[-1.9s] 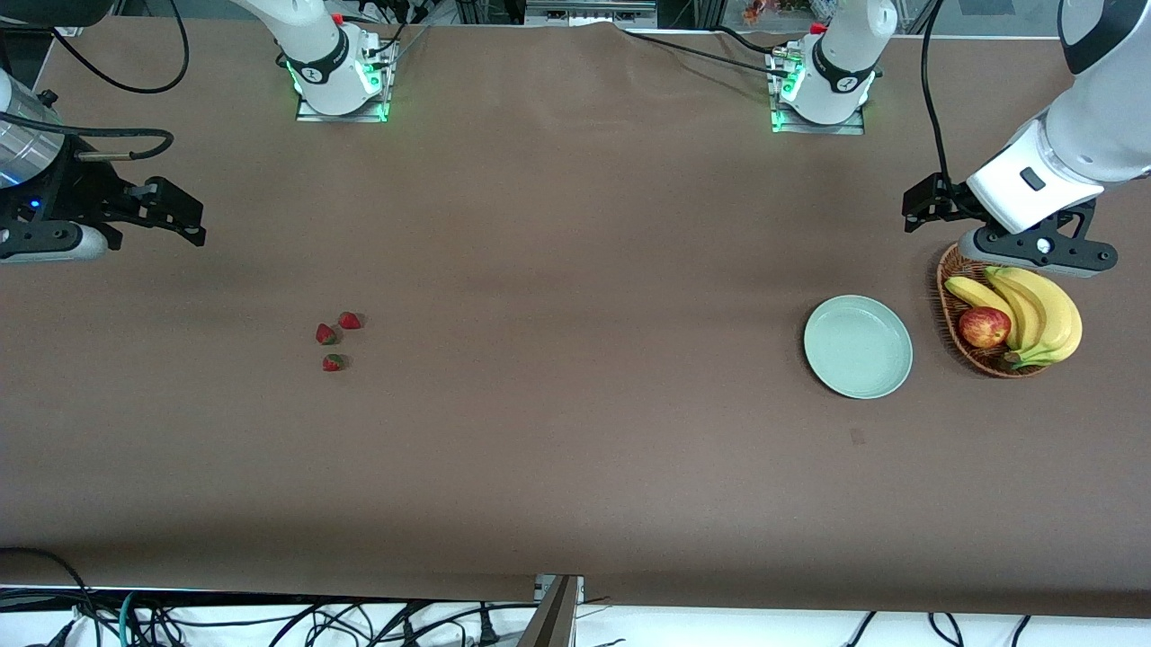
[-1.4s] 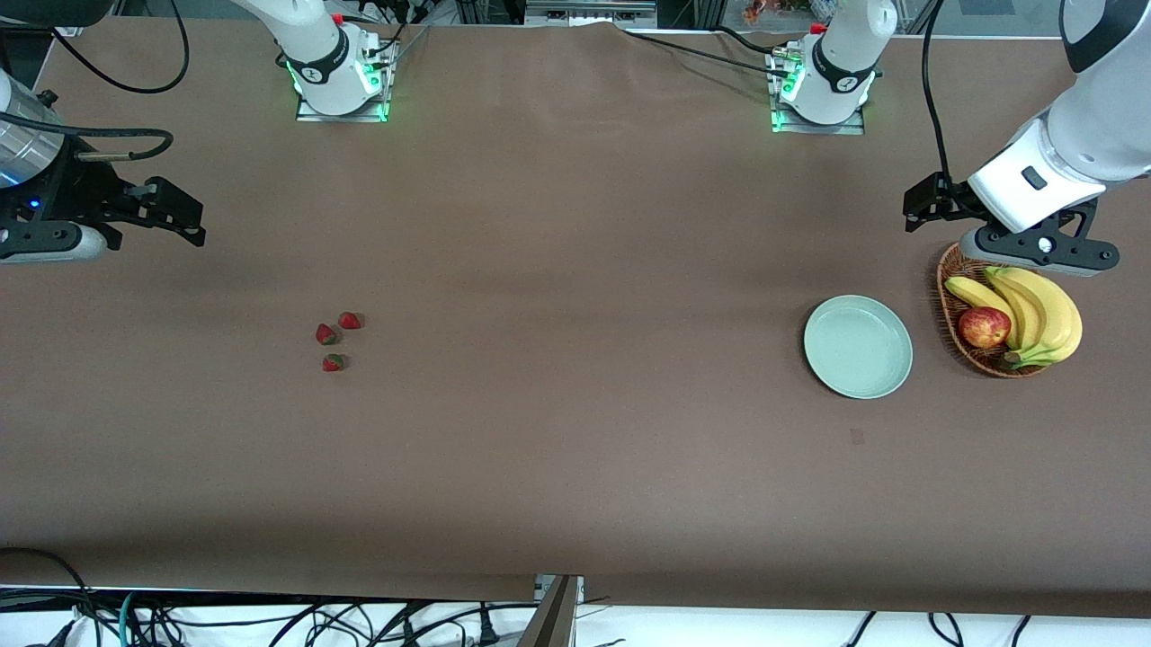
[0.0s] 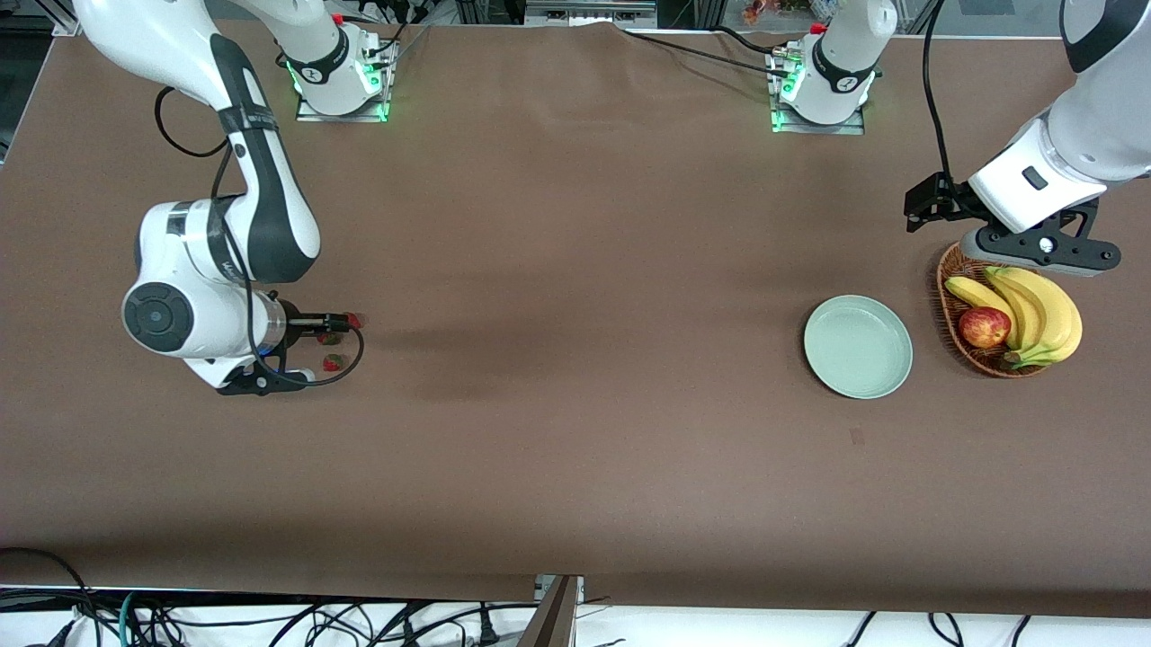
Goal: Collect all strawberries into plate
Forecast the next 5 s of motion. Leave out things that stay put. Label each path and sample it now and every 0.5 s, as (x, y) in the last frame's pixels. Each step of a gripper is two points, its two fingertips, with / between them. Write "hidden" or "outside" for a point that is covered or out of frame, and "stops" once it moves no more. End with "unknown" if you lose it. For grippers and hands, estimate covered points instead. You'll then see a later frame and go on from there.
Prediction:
red strawberry: (349, 322) (349, 322) (349, 322) (359, 321) (381, 321) (403, 320) (432, 320) hidden hidden hidden (685, 309)
robot's left gripper: (912, 224)/(984, 236) (912, 224)/(984, 236) (912, 224)/(985, 236) (919, 225)/(993, 236) (920, 225)/(994, 236) (922, 225)/(996, 236) (922, 225)/(997, 236) (923, 225)/(997, 236) (922, 224)/(996, 235) (919, 226)/(992, 238) (845, 262)/(903, 275)
robot's right gripper: (285, 330)/(338, 327) (303, 325)/(350, 324) (317, 324)/(359, 323) (326, 322)/(363, 322) (338, 323)/(359, 323) (357, 324)/(374, 325) (463, 323)/(479, 326) (620, 311)/(634, 317) (667, 297)/(682, 304) (650, 304)/(686, 319) (563, 333)/(608, 348)

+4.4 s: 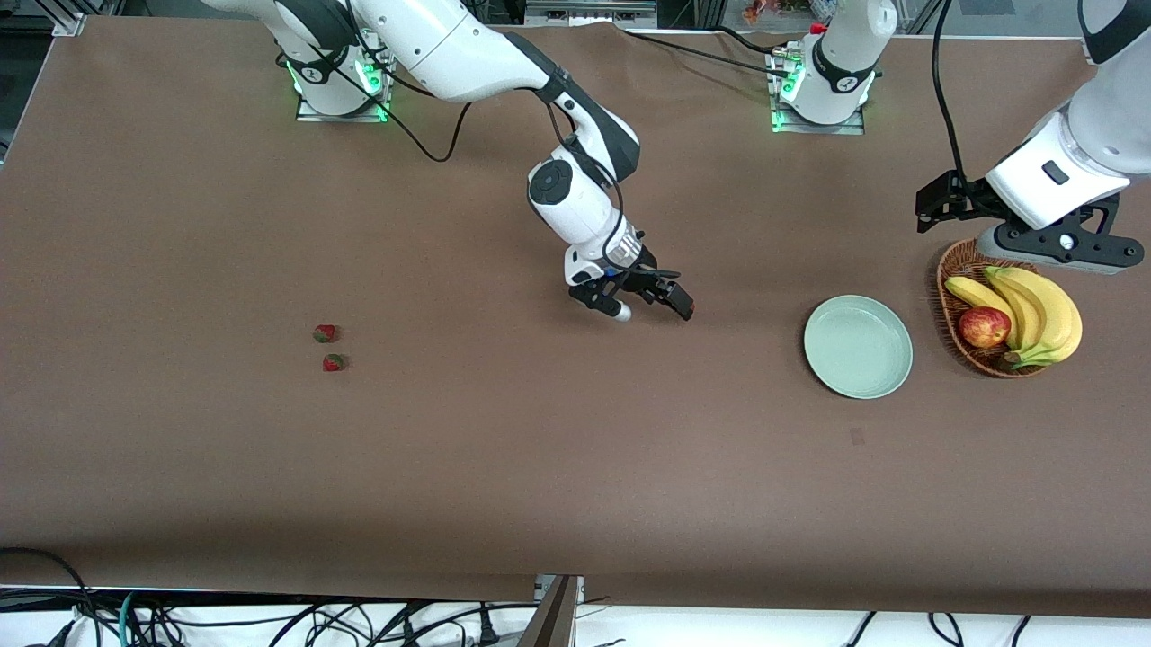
robot's left gripper: (921, 225)/(995, 236) (860, 256)/(921, 269) (706, 289)/(757, 289) (664, 308)/(707, 308) (670, 313)/(697, 313) (686, 302)/(702, 302) (764, 307)/(781, 314) (820, 326)/(833, 339) (816, 329)/(836, 354) (809, 325)/(840, 363) (814, 324)/(844, 363)
robot's right gripper: (654, 302)/(688, 317) (578, 329)/(622, 345) (448, 354)/(500, 361) (362, 368)/(415, 366) (314, 378)/(362, 371) (316, 376)/(359, 369) (317, 374)/(353, 367) (318, 374)/(352, 368) (328, 372)/(345, 369) (339, 367)/(342, 366) (327, 354)/(348, 350)

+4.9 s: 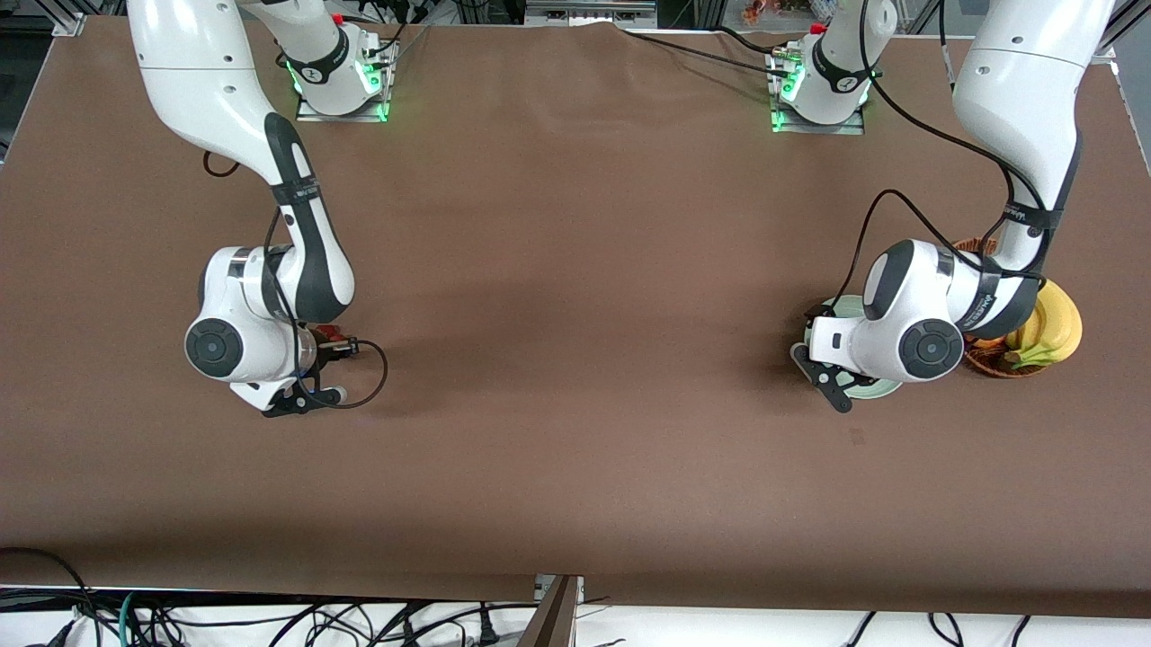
red strawberry: hidden (343, 356) (343, 356) (343, 357) (406, 360) (501, 359) (641, 343) (665, 331) hidden hidden hidden
robot's left gripper: (812, 325)/(843, 364) (827, 319)/(859, 358) (835, 316)/(870, 356) (840, 313)/(875, 353) (840, 312)/(875, 352) (841, 312)/(876, 352) (841, 312)/(877, 352) (828, 310)/(863, 348) (764, 310)/(806, 338) (679, 315)/(726, 329) (612, 311)/(658, 314)
robot's right gripper: (332, 356)/(347, 353) (322, 345)/(350, 340) (327, 346)/(352, 342) (334, 347)/(348, 346) (349, 359)/(362, 358) (503, 352)/(515, 354) (650, 330)/(661, 334) (663, 323)/(689, 332) (593, 347)/(628, 359) (464, 373)/(504, 377) (339, 367)/(382, 362)

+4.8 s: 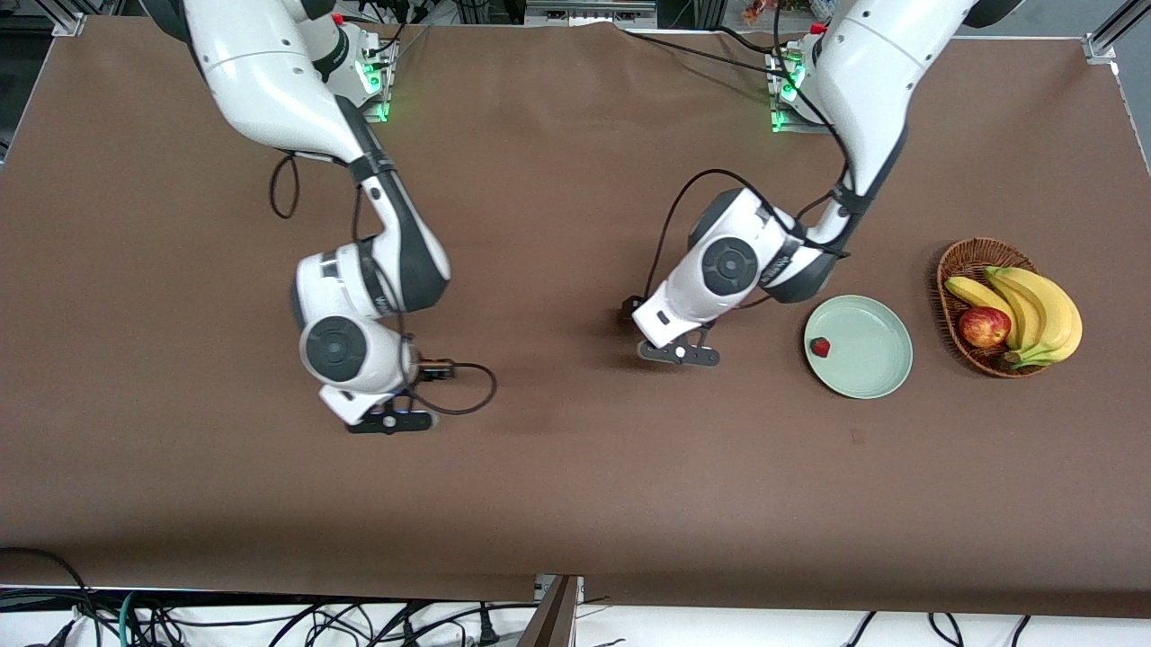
red strawberry: hidden hidden hidden hidden hidden hidden hidden hidden hidden (696, 363) (703, 387)
robot's left gripper: (632, 319)/(679, 325) (613, 311)/(655, 314) (623, 316)/(640, 318) (667, 311)/(684, 313) (770, 320)/(785, 330) (849, 330)/(860, 344) (835, 324)/(850, 347) (828, 319)/(856, 359) (790, 316)/(828, 349) (758, 316)/(800, 341) (720, 347)/(766, 368)
robot's right gripper: (396, 377)/(439, 375) (306, 356)/(347, 349) (309, 331)/(348, 327) (307, 333)/(341, 329) (303, 335)/(331, 332) (314, 335)/(330, 334) (397, 356)/(412, 355) (543, 369)/(556, 369) (671, 322)/(685, 324) (640, 347)/(675, 352) (561, 385)/(605, 390)

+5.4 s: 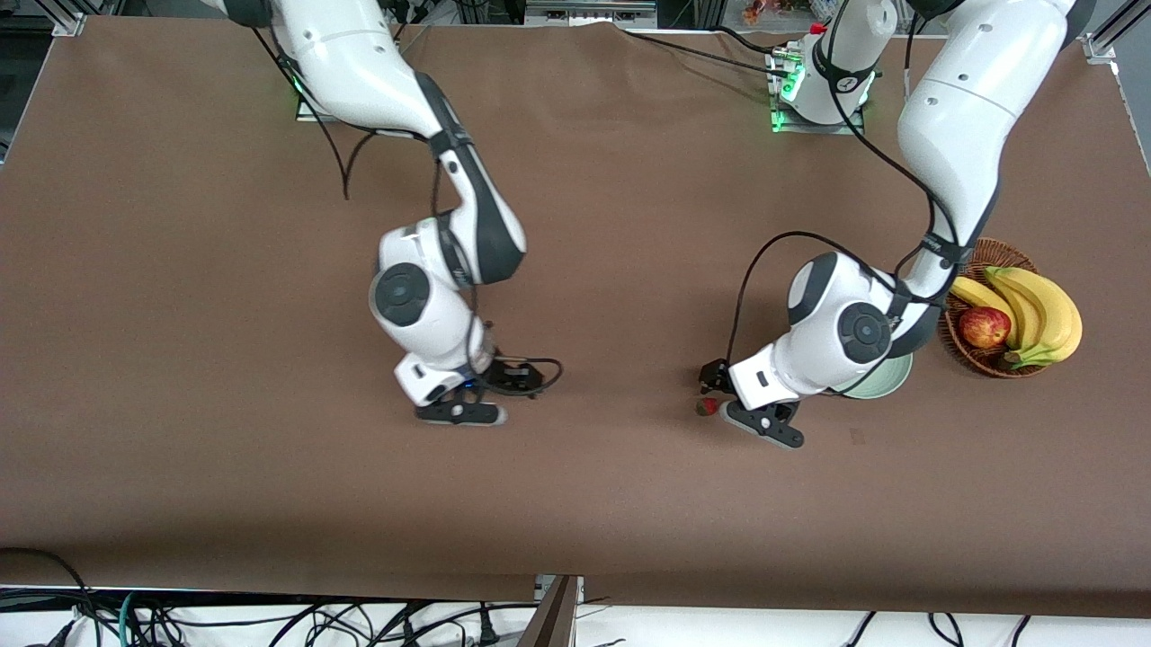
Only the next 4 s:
red strawberry: (709, 406) hidden hidden hidden hidden hidden (885, 340) hidden hidden
robot's left gripper: (706, 389)/(750, 411) (682, 387)/(723, 407) (694, 400)/(716, 411) (733, 394)/(749, 401) (815, 357)/(831, 365) (852, 348)/(878, 370) (840, 345)/(881, 377) (852, 322)/(898, 357) (873, 302)/(930, 338)
robot's right gripper: (485, 392)/(534, 394) (339, 356)/(397, 351) (290, 303)/(354, 296) (225, 287)/(293, 280) (192, 261)/(258, 251) (187, 244)/(256, 232) (164, 240)/(235, 230) (112, 242)/(186, 237) (133, 243)/(206, 239)

